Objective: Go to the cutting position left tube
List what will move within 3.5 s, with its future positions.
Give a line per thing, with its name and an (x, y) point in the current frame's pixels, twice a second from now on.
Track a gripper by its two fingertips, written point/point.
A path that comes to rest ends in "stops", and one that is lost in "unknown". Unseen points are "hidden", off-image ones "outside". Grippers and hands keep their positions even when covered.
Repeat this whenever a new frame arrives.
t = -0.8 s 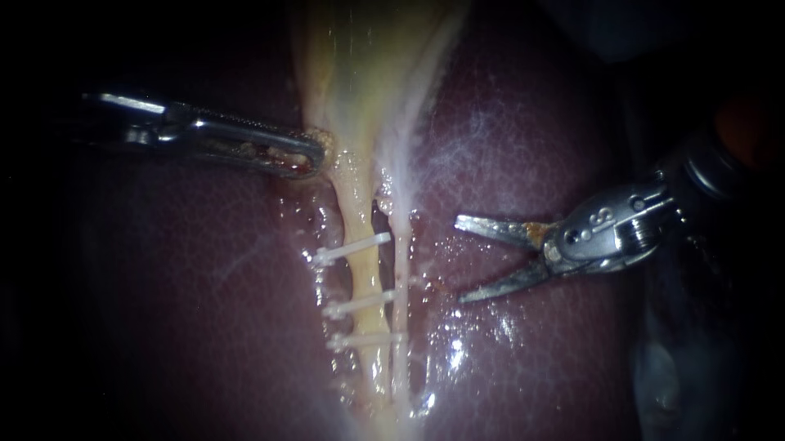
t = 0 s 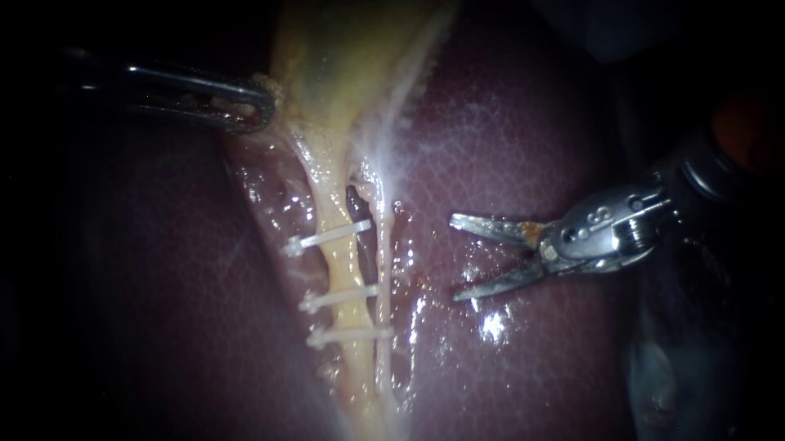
left gripper: (271, 102)/(264, 124) (277, 110)/(269, 131) (280, 113)/(271, 134) stops
right gripper: (450, 220)/(454, 298) (416, 222)/(420, 298) (384, 236)/(386, 304) (373, 244)/(378, 303) (360, 250)/(362, 295) (349, 255)/(339, 295) (338, 263)/(318, 306) (330, 271)/(307, 315)

